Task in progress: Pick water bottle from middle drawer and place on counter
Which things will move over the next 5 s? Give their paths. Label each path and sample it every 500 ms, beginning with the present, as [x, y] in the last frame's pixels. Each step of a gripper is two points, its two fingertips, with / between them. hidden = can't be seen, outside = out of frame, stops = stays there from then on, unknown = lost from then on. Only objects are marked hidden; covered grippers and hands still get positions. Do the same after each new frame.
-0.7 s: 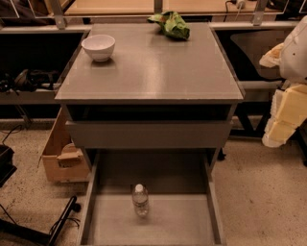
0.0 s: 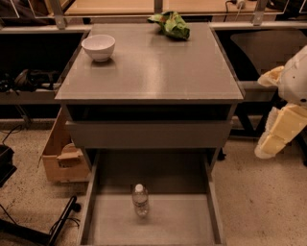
robot gripper: [259, 81]/[258, 154] [243, 118]/[237, 183] [226, 136]/[215, 194] [213, 142]/[200, 196] [199, 147]/[185, 198] [177, 154]/[165, 203] [163, 162]/[152, 210] [153, 170]/[143, 218] [142, 179]/[135, 214] [132, 187]/[129, 207] [138, 182]/[134, 199]

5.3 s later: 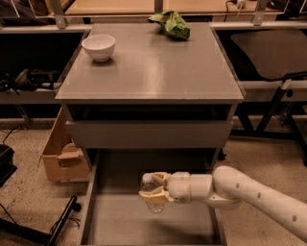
clear water bottle: [152, 193] [175, 155] [193, 92] [179, 48] [166, 27] [166, 37] [166, 44] [166, 48] stops
robot gripper: [146, 176]/[140, 194] [171, 134]/[162, 152] [193, 70]/[181, 84] [178, 28]/[165, 37] [165, 9]/[151, 13] [166, 20]/[153, 25] [166, 28]/[154, 33] [166, 32]/[153, 38] [166, 32]/[153, 38] [169, 30]/[151, 40] [177, 25]/[147, 43]

